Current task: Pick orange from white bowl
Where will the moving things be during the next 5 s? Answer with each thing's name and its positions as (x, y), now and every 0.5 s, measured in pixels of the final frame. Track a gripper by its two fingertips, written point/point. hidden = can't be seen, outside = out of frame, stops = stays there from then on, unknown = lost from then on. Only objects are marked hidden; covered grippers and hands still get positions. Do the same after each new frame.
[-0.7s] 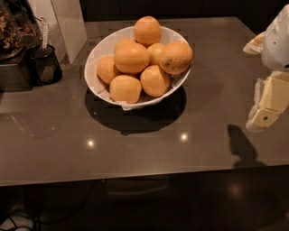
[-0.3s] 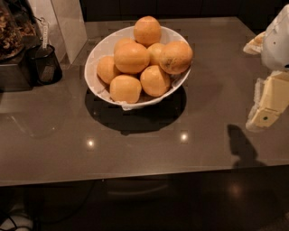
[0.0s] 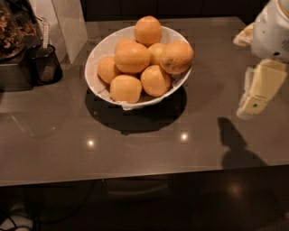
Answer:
robot gripper: (243, 115)/(236, 42) (231, 96)/(225, 26) (223, 89)/(218, 22) (212, 85)/(209, 22) (193, 78)/(190, 21) (189, 75)/(187, 27) (183, 72)/(182, 32) (178, 71)/(176, 32) (175, 73)/(174, 36) (177, 76)/(175, 41) (176, 76)/(175, 44)

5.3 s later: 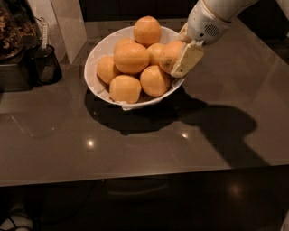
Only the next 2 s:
orange with dark speckles: (175, 57) (175, 57) (178, 54) (186, 50) (199, 46)
robot gripper: (175, 75)/(174, 45) (175, 75)/(174, 45) (178, 72)/(178, 41) (185, 69)/(186, 36) (199, 68)/(198, 32)

